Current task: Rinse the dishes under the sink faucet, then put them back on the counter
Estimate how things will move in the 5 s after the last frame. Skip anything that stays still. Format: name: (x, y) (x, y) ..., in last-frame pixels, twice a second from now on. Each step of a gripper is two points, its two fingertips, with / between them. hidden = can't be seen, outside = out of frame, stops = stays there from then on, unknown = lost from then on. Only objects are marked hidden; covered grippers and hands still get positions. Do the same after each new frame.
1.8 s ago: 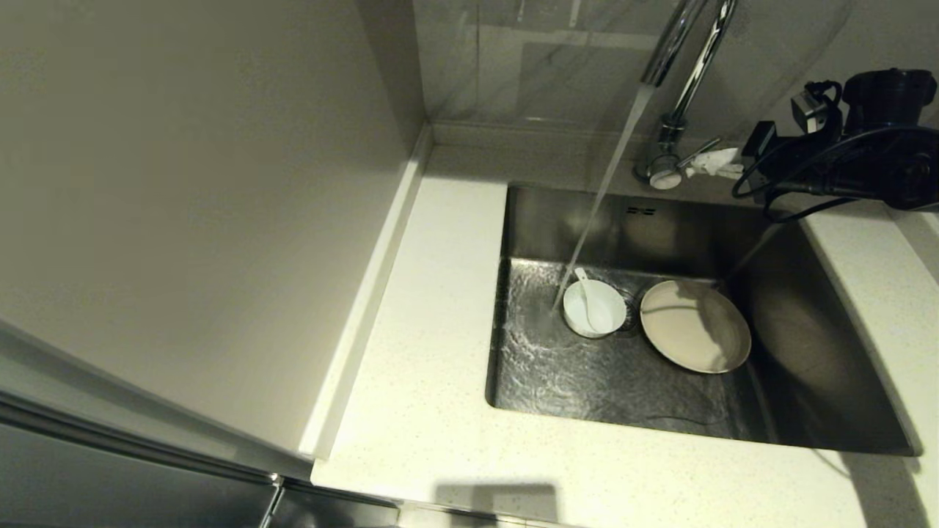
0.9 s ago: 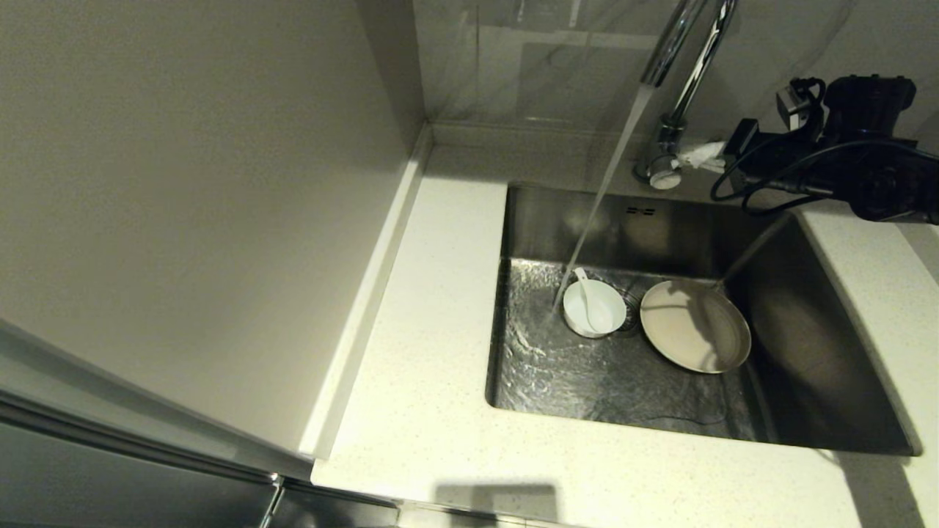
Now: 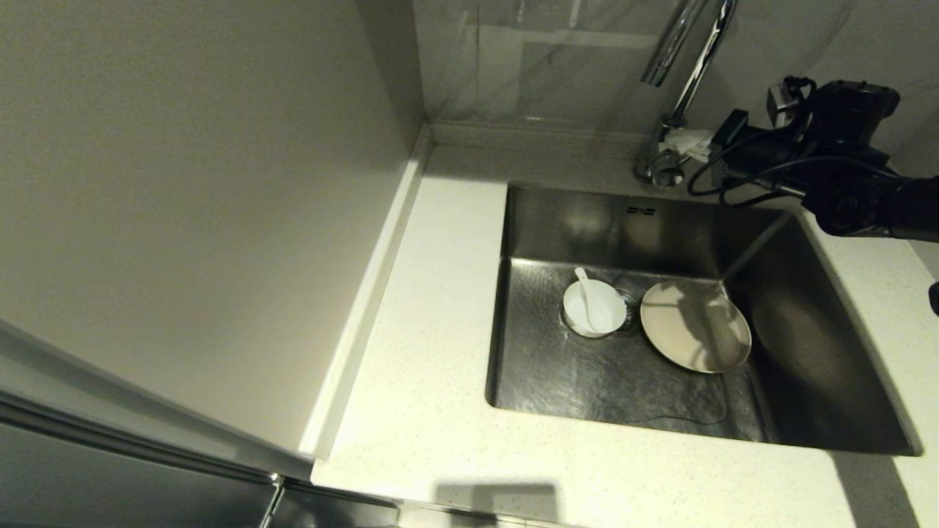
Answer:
robot's right gripper: (672, 134)/(672, 135) (685, 118)/(685, 119) (738, 229)/(738, 229) (754, 279)/(755, 279) (728, 289)/(729, 289) (702, 303)/(703, 303) (678, 332)/(691, 321) (657, 339)/(680, 312) (653, 356)/(680, 326) (645, 359)/(673, 328) (650, 347)/(661, 336)

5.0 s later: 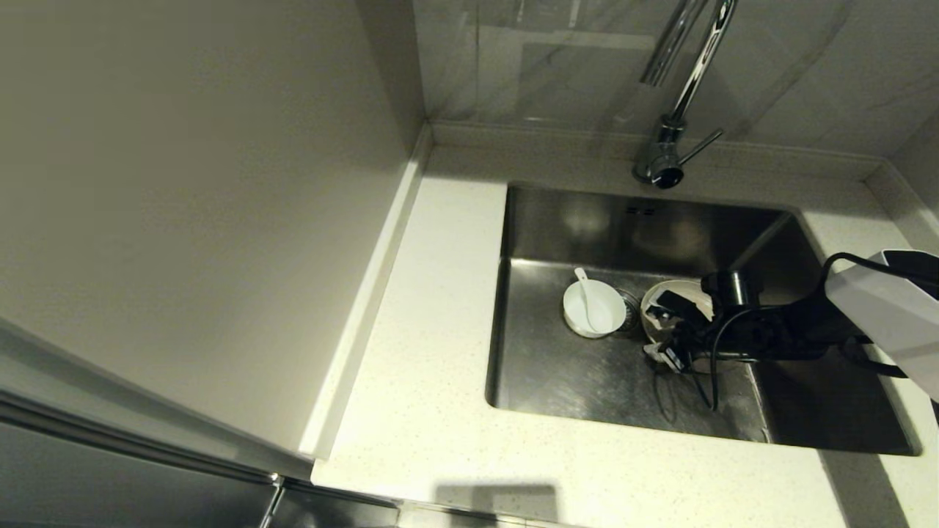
beige plate: (695, 326) (697, 316) (708, 310) (728, 311) (706, 326) (666, 283) (647, 258) (649, 250) (663, 231) (672, 275) (690, 263)
robot's right gripper: (650, 347)/(661, 336) (656, 341)/(658, 338) (672, 327)/(673, 326) (698, 322)/(699, 321) (691, 324)/(692, 324) (660, 233)/(661, 234) (658, 161)/(658, 164) (647, 220)/(647, 222) (691, 95)/(691, 98) (666, 245)/(667, 247) (710, 136)/(711, 139)

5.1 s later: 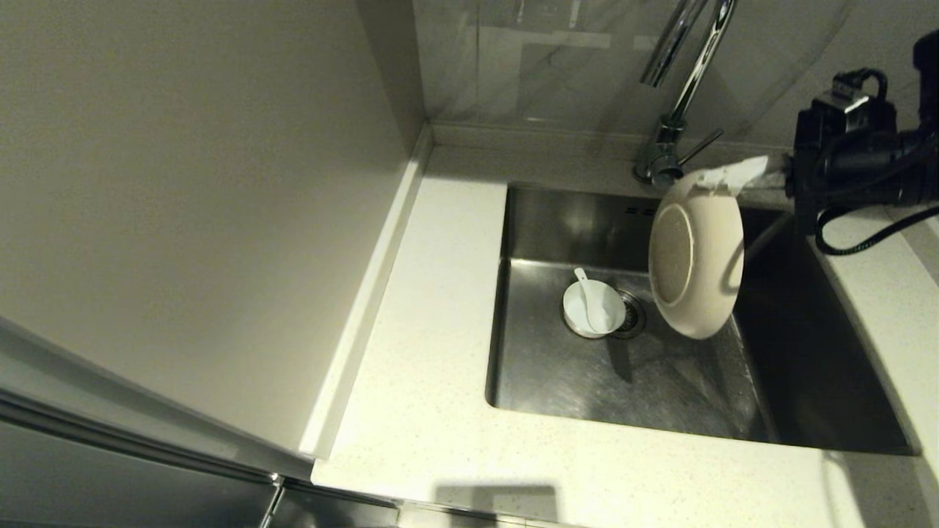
beige plate: (695, 254) (732, 269) (824, 247) (927, 292) (937, 359) (937, 414) (937, 445) (937, 461) (937, 466) stops
robot's right gripper: (702, 181)/(702, 184) (719, 222)/(720, 222) (800, 249)/(801, 248) (908, 339)/(910, 337) outside outside outside outside (936, 527)/outside (907, 466)/outside (866, 347)/(921, 304)

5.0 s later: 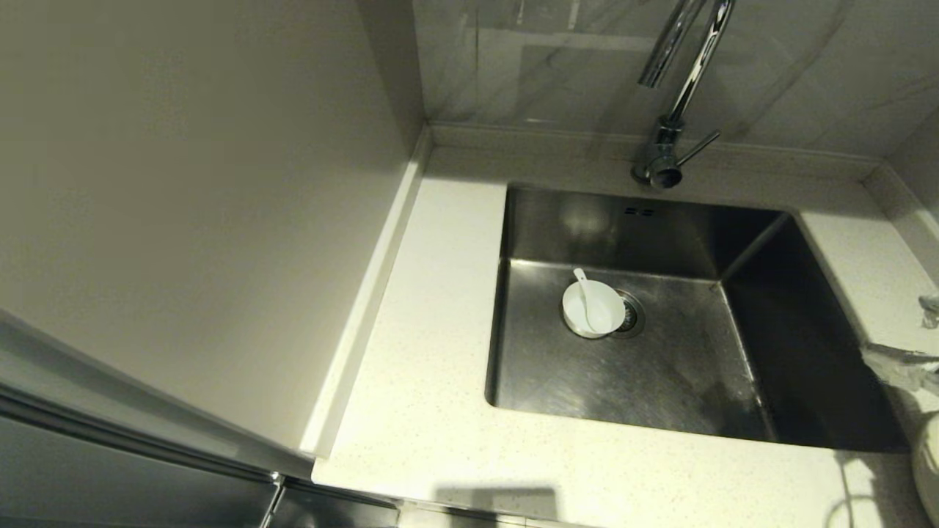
robot's right gripper: (866, 347)/(921, 304) (871, 246)/(873, 245) (827, 307)/(829, 306) (716, 323)/(718, 322) (619, 313)/(641, 307) (577, 290)/(615, 277) (571, 299)/(613, 283) (569, 300)/(613, 281) (566, 303)/(609, 285) (564, 302)/(608, 284) (574, 300)/(601, 289)

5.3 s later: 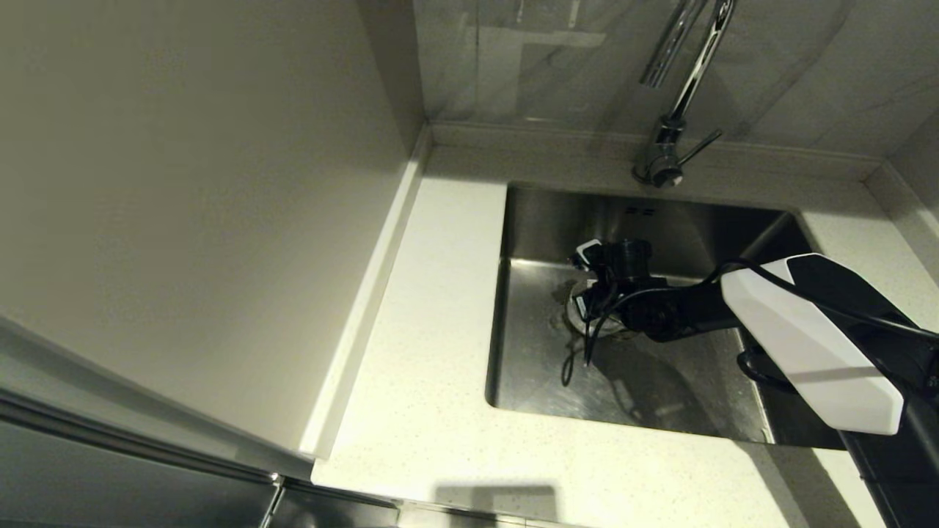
robot's right gripper: (589, 290)/(590, 290) (592, 282)/(593, 282) (618, 261)/(619, 261) (609, 263)/(633, 255) (595, 261)/(633, 252) (591, 266)/(633, 257) (583, 272)/(627, 262) (575, 277)/(618, 267) (584, 283)/(627, 272) (598, 276)/(642, 266) (596, 281)/(638, 271)

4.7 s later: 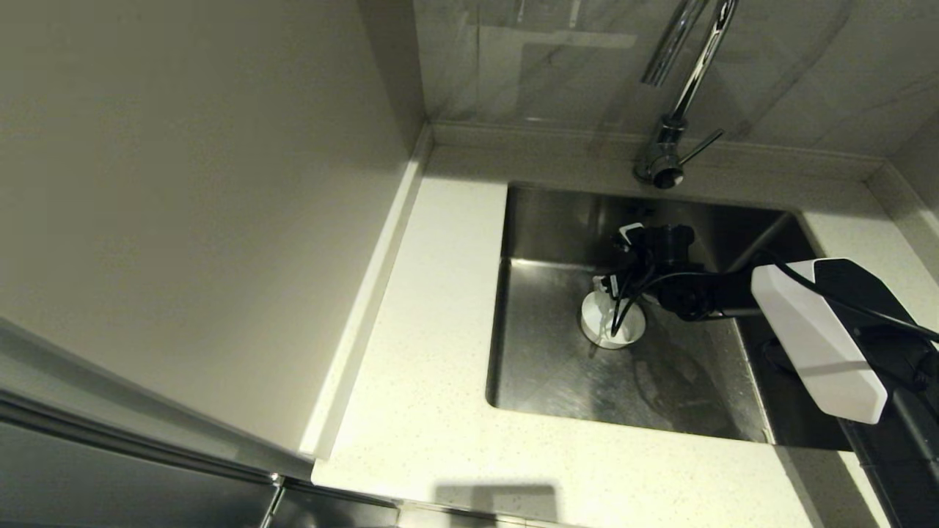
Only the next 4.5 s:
small white bowl: (613, 318) (614, 320) (621, 352) stops
white soup spoon: (609, 311) (611, 314) (643, 355) (640, 362) stops
robot's right gripper: (597, 277)/(641, 267) (600, 281)/(631, 273) (616, 274)/(617, 273) (626, 253)/(627, 252) (671, 280)/(672, 280) (679, 289)/(702, 280) (667, 316)/(703, 297) (646, 323)/(683, 299) (630, 333)/(665, 305) (614, 330)/(649, 302)

